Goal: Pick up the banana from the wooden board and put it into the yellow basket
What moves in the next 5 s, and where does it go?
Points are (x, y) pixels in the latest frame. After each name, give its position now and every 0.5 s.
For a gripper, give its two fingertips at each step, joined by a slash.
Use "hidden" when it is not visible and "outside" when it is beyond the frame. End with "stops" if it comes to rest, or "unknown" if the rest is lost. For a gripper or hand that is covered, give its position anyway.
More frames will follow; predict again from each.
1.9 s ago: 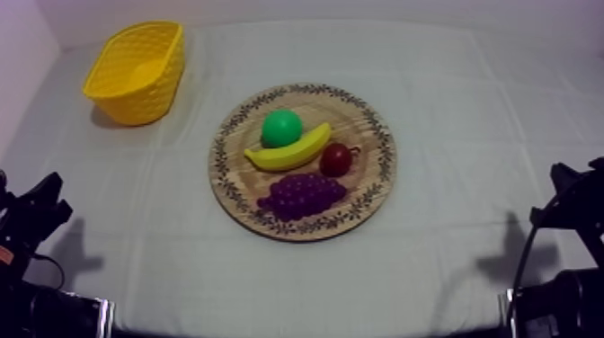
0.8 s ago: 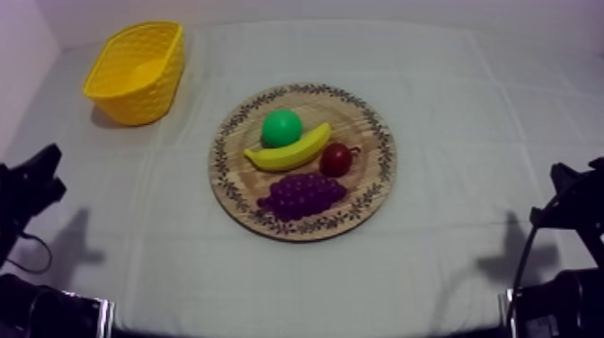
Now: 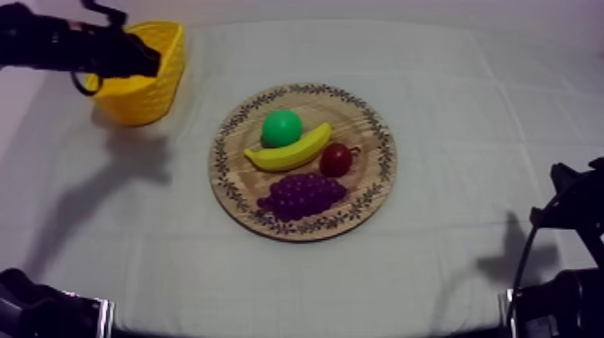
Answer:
robot's left gripper: (159, 66)/(159, 66) (233, 112)/(233, 112) (271, 136)/(271, 136) (289, 152)/(289, 152) (283, 142)/(283, 142) (277, 124)/(277, 125) (273, 127)/(273, 128) (262, 113)/(283, 151) (275, 117)/(301, 170) (289, 127)/(314, 177) (294, 123)/(319, 167)

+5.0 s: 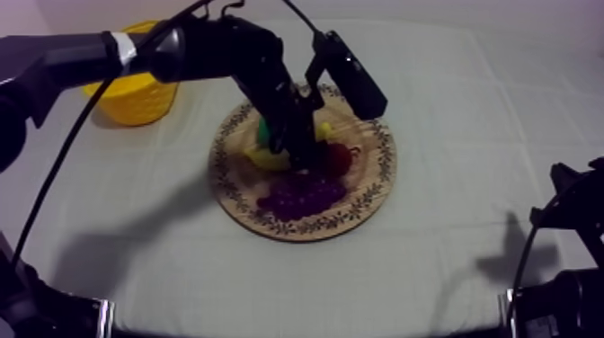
yellow banana: (291, 152) (291, 152) (291, 152) (289, 151) (286, 147) (291, 140) (286, 105) (209, 31) (146, 7) (127, 28) (130, 45)
green lime: (278, 128) (251, 123) (256, 125) (251, 123) (252, 123) stops
robot's left gripper: (294, 123)/(319, 167) (293, 127)/(318, 167) (292, 132)/(315, 165) (290, 136)/(312, 164) (294, 144)/(307, 159) (296, 143)/(307, 156) (307, 101)/(320, 115) (231, 6)/(248, 14) outside (138, 39)/(151, 41) (142, 60)/(155, 62)

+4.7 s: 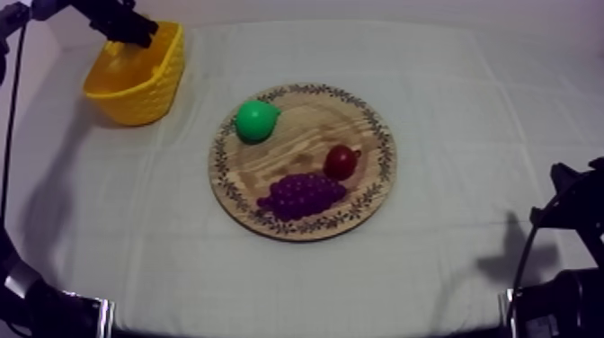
yellow banana: (128, 39) (131, 50) (134, 61) (137, 73) (138, 79) stops
robot's left gripper: (138, 48)/(152, 49) (143, 63)/(157, 65) (143, 65)/(160, 68) (137, 50)/(150, 52) (122, 25)/(125, 26) (55, 10)/(59, 10) (25, 82)/(25, 82) (59, 167)/(59, 167) (67, 181)/(67, 181) stops

